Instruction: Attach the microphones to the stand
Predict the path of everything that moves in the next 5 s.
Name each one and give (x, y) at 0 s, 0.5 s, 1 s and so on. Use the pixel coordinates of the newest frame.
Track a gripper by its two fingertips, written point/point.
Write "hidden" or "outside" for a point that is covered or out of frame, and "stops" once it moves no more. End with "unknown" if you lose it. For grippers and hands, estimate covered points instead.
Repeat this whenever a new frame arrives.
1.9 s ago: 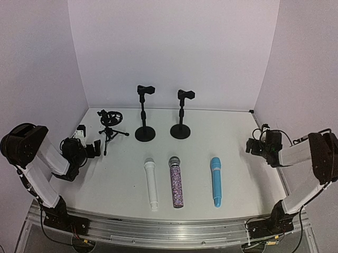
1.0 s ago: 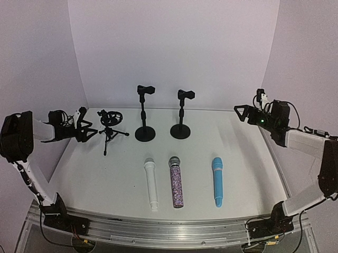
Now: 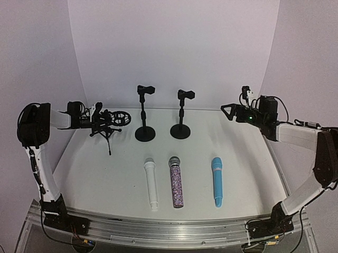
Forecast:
black tripod stand with ring mount: (111, 128) (116, 137) (120, 147) (120, 156) (122, 156) (121, 152) (121, 150) (123, 151) stops
robot's left gripper: (111, 120)/(111, 122) (112, 134)/(113, 136) (119, 147)/(119, 150) (119, 150)/(118, 153) (121, 151)/(120, 154) (123, 148)/(119, 157) (122, 143)/(115, 160) (110, 134)/(111, 151) (117, 138)/(125, 154) (118, 136)/(124, 145) (118, 139)/(122, 147)
robot's right gripper: (222, 108)/(234, 109) (204, 107)/(217, 106) (189, 116)/(202, 113) (186, 117)/(199, 113) (185, 114)/(198, 109) (185, 116)/(199, 110) (179, 116)/(193, 111) (163, 111)/(178, 111) (162, 113)/(178, 113) stops

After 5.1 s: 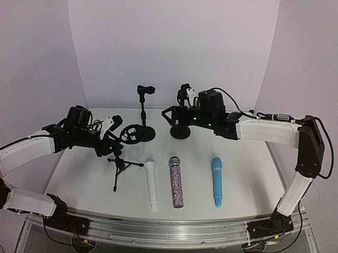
black tripod stand with ring mount: (124, 152) (124, 148) (123, 133) (120, 134) (119, 137) (119, 138) (119, 138) (119, 138) (119, 139) (119, 137) (118, 136)
robot's left gripper: (118, 141)/(122, 147) (117, 137)/(121, 142) (115, 107)/(119, 113) (111, 111)/(115, 116) stops
robot's right gripper: (163, 114)/(179, 113) (163, 114)/(179, 113) (148, 128)/(163, 125) (120, 151)/(132, 143) (116, 156)/(122, 148) (114, 150)/(120, 143) (116, 154)/(121, 148) (117, 155)/(122, 149) (117, 153)/(121, 148) (118, 151)/(122, 150) (117, 144)/(117, 148)

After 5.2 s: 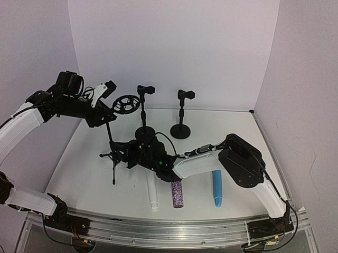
robot's right gripper: (117, 144)/(117, 148) (126, 135)/(127, 152) (121, 146)/(133, 143) (116, 154)/(121, 143) (118, 153)/(121, 146) (120, 153)/(122, 148) (120, 153)/(123, 150) (118, 146)/(119, 149) (118, 142)/(117, 146) (129, 136)/(128, 152) (123, 133)/(136, 135)

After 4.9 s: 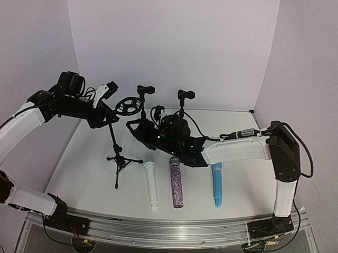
robot's right gripper: (128, 125)/(137, 133) (115, 165)/(121, 152) (118, 156)/(122, 145) (120, 152)/(123, 144) (120, 152)/(123, 145) (120, 152)/(122, 147) (119, 151)/(122, 148) (120, 144)/(122, 146) (119, 135)/(119, 135) (129, 130)/(131, 136) (121, 155)/(132, 146)

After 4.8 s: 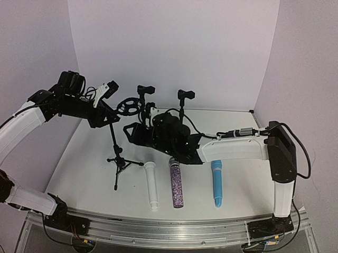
purple glitter microphone: (176, 182) (176, 182) (176, 182) (176, 182) (176, 182) (176, 182) (176, 182) (176, 182) (176, 182) (178, 182) (176, 136)
robot's right gripper: (125, 130)/(135, 132) (121, 160)/(126, 148) (121, 153)/(124, 145) (120, 152)/(122, 147) (120, 151)/(123, 148) (118, 151)/(122, 151) (133, 144)/(149, 144) (169, 158)/(189, 157) (171, 175)/(186, 173) (174, 178)/(181, 177) (166, 150)/(174, 149)

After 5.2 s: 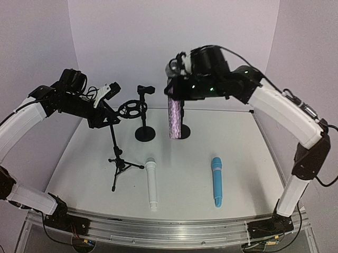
black tripod stand with ring mount: (124, 141) (124, 141) (124, 141) (125, 142) (125, 143) (124, 143) (124, 144) (124, 144) (124, 144) (124, 143) (117, 135)
purple glitter microphone: (174, 100) (135, 54) (135, 61) (134, 69) (134, 76) (133, 82) (133, 93) (134, 106) (134, 107) (133, 106) (123, 100)
robot's left gripper: (116, 116)/(119, 122) (117, 116)/(119, 123) (117, 117)/(119, 123) (117, 117)/(119, 123) (117, 116)/(120, 122) (117, 117)/(119, 123) (117, 118)/(118, 120) (118, 117)/(119, 120) (117, 118)/(119, 121) (116, 117)/(117, 120) (107, 110)/(109, 113)
robot's right gripper: (166, 92)/(175, 92) (133, 43)/(141, 43) (121, 60)/(129, 58) (125, 64)/(134, 61) (125, 70)/(134, 67) (125, 76)/(133, 73) (124, 98)/(132, 96) (126, 104)/(133, 101) (116, 111)/(134, 100) (128, 106)/(149, 94) (140, 101)/(163, 89)

